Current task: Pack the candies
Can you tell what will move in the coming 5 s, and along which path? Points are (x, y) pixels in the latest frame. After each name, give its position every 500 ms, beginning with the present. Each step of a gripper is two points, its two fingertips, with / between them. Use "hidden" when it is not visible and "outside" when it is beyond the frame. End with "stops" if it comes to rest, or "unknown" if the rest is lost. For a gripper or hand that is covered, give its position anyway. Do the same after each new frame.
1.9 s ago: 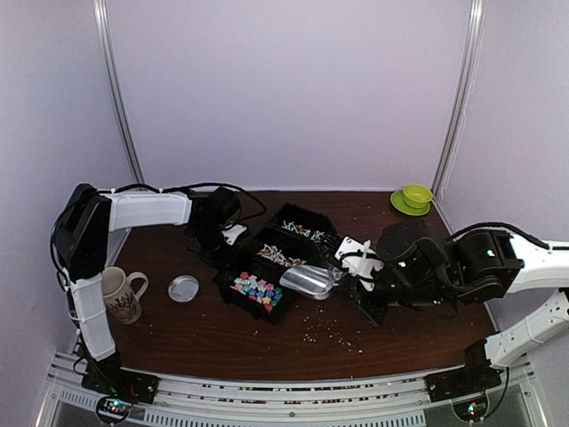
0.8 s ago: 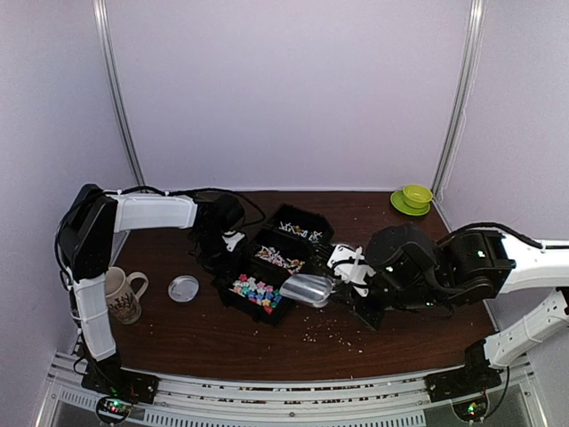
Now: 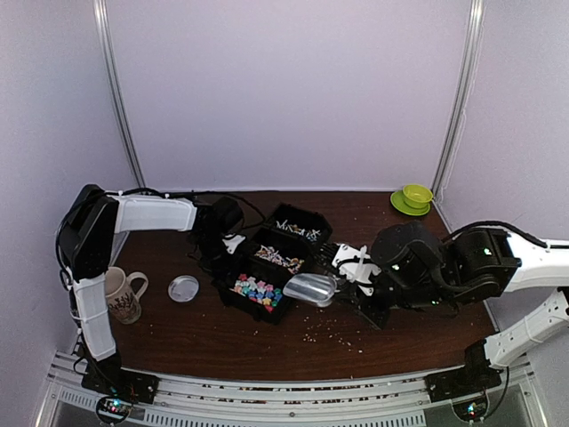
black three-compartment candy bin: (273, 264) (278, 265) (280, 264) (271, 265) (254, 271) (252, 272) (251, 274) (251, 274) (252, 273) stops
metal scoop: (321, 291) (322, 284) (324, 279) (315, 277) (287, 296) (267, 308) (251, 308) (242, 304) (238, 304) (234, 299) (233, 295)
colorful star candies: (257, 292) (266, 295) (273, 294) (263, 294) (236, 301) (232, 303) (229, 307) (227, 307) (224, 304) (225, 299) (227, 299)
robot's left gripper: (232, 284)/(234, 285) (241, 294)/(242, 294) (252, 301)/(253, 301) (237, 296)/(238, 296) (210, 292)/(212, 292) (209, 288)/(211, 289) (210, 289)/(212, 289) (210, 288)/(212, 289) (208, 286)/(209, 287) (210, 284)/(211, 284) (212, 288)/(213, 289)
robot's right gripper: (337, 295)/(339, 292) (339, 288)/(341, 285) (343, 282)/(345, 279) (331, 279)/(333, 275) (303, 293)/(305, 289) (283, 307)/(284, 304) (272, 310)/(273, 306) (260, 309)/(261, 306) (255, 307)/(256, 304) (252, 298)/(254, 295) (242, 298)/(244, 295)

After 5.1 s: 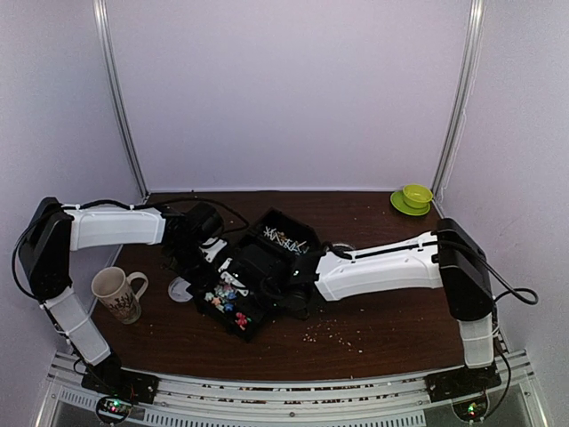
metal scoop: (233, 294) (237, 296) (248, 297) (258, 291) (269, 285) (292, 260) (344, 250) (369, 254) (373, 256) (370, 258) (367, 261)
colorful star candies: (228, 300) (229, 301) (237, 298) (244, 293) (251, 288) (266, 272) (288, 275) (300, 280) (302, 282) (300, 283) (298, 285)
robot's right gripper: (243, 298)/(245, 296) (249, 301)/(251, 299) (262, 305)/(264, 303) (276, 306)/(278, 304) (283, 297)/(285, 294) (307, 274)/(309, 271) (361, 263)/(364, 261) (382, 270)/(384, 268) (382, 263)/(385, 262) (378, 269)/(381, 267) (377, 268)/(379, 266)

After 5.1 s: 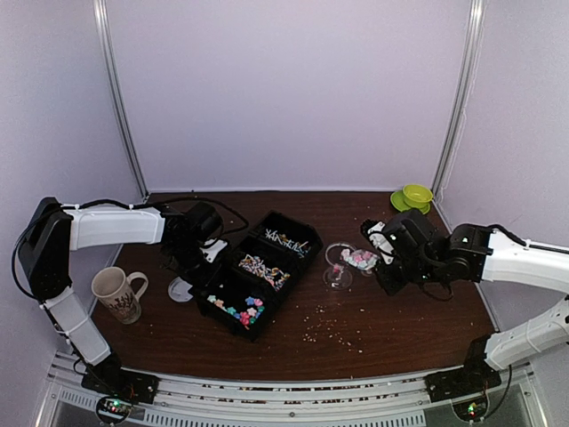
black three-compartment candy bin: (256, 274) (256, 274) (256, 274) (256, 274) (260, 271) (266, 258) (263, 261) (259, 268) (256, 274) stops
metal scoop: (366, 262) (364, 261) (362, 258) (361, 253) (351, 245) (327, 249) (312, 259) (292, 284) (273, 306) (257, 305) (242, 302)
colorful star candies: (298, 286) (293, 288) (290, 290) (289, 293) (291, 292) (299, 282) (292, 283) (286, 287) (280, 290) stops
robot's left gripper: (213, 289)/(214, 290) (213, 290)/(214, 290) (213, 289)/(214, 290) (213, 289)/(214, 290) (218, 290)/(219, 290) (237, 289)/(238, 288) (230, 291)/(231, 291) (219, 293)/(220, 293) (216, 291)/(217, 292) stops
robot's right gripper: (377, 269)/(379, 267) (376, 267)/(378, 265) (374, 265)/(377, 263) (373, 261)/(375, 259) (365, 247)/(367, 245) (344, 254)/(346, 252) (332, 258)/(334, 255) (310, 284)/(312, 281) (287, 304)/(288, 301) (266, 310)/(267, 307) (258, 303)/(260, 300)

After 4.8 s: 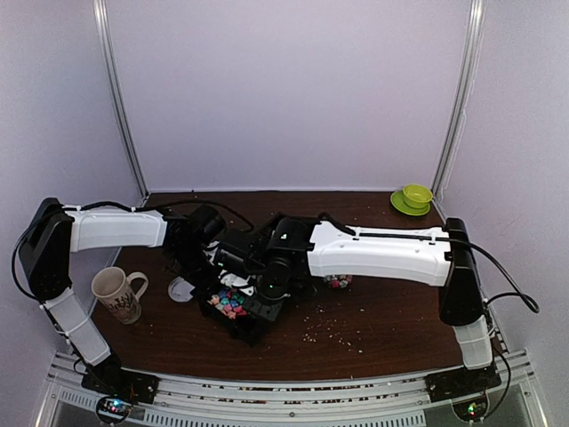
black three-compartment candy bin: (256, 277) (253, 269) (251, 261) (251, 255) (254, 255) (256, 256) (256, 256) (256, 257) (255, 258) stops
metal scoop: (245, 304) (236, 298) (228, 292) (226, 286) (230, 282) (236, 284) (240, 287) (245, 289) (249, 291) (257, 286) (273, 270)
colorful star candies: (283, 291) (279, 287) (276, 283) (275, 280) (278, 279) (281, 281) (283, 282) (285, 283) (286, 283) (288, 281) (294, 274)
robot's left gripper: (216, 291)/(218, 292) (214, 287)/(215, 287) (210, 278)/(211, 279) (208, 271)/(210, 271) (214, 272)/(215, 273) (214, 274)/(215, 274) (212, 275)/(213, 275) (213, 276)/(215, 277) (213, 278)/(215, 279) stops
robot's right gripper: (263, 305)/(264, 302) (249, 301)/(251, 299) (246, 299)/(249, 297) (244, 295)/(246, 292) (243, 293)/(246, 291) (250, 297)/(252, 295) (251, 299)/(254, 297) (257, 301)/(260, 299) (262, 303)/(265, 301) (271, 297)/(274, 295) (283, 284)/(286, 282)

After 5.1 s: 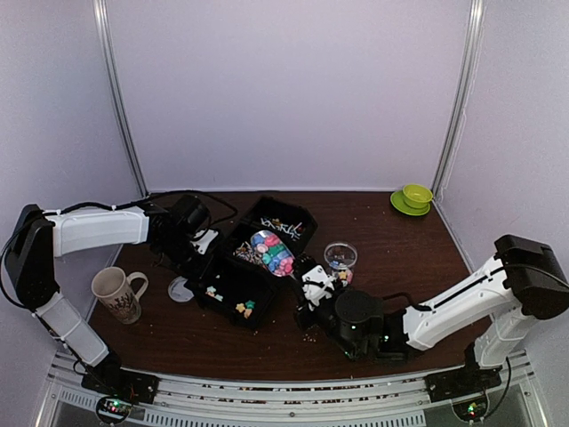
metal scoop: (280, 262) (327, 254) (355, 254) (359, 259) (363, 265) (364, 266) (365, 266) (365, 265) (363, 264) (358, 259) (359, 243)
colorful star candies: (296, 270) (318, 267) (331, 267) (333, 270) (336, 273) (337, 274) stops
robot's right gripper: (290, 277)/(293, 275) (338, 267)/(341, 266) (379, 264)/(382, 262) (380, 277)/(382, 275) (371, 275)/(374, 274) (371, 275)/(374, 273) (376, 274)/(379, 272) (376, 272)/(379, 270) (376, 268)/(378, 266) (372, 263)/(374, 261) (373, 247)/(375, 245)

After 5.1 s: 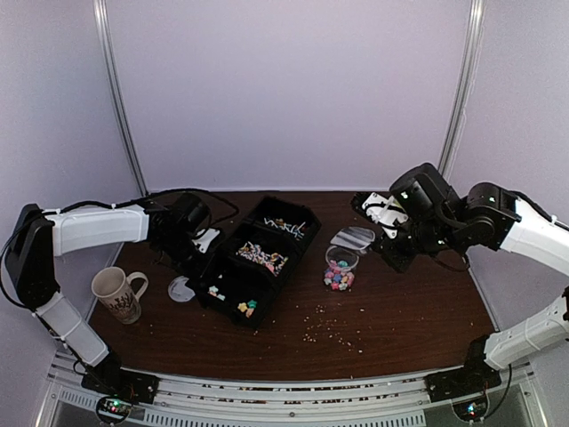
black three-compartment candy bin: (256, 262) (258, 268) (263, 264) (265, 261) (258, 272) (251, 282) (249, 281) (249, 280) stops
metal scoop: (359, 241) (352, 257) (350, 254) (349, 256) (324, 271) (299, 287) (287, 288) (279, 283) (272, 280) (263, 275) (258, 271)
robot's left gripper: (212, 280)/(213, 281) (215, 287)/(216, 287) (230, 290)/(231, 290) (233, 290)/(234, 290) (204, 286)/(205, 286) (206, 296)/(207, 296) (206, 292)/(207, 292) (205, 290)/(206, 291) (205, 290)/(207, 291) (205, 289)/(206, 290) (200, 286)/(201, 287)
robot's right gripper: (374, 246)/(375, 243) (367, 263)/(368, 260) (366, 261)/(368, 258) (365, 263)/(367, 260) (341, 263)/(343, 260) (310, 284)/(311, 281) (306, 287)/(307, 284) (301, 279)/(302, 276) (291, 280)/(292, 277) (279, 278)/(281, 276) (270, 277)/(272, 275)

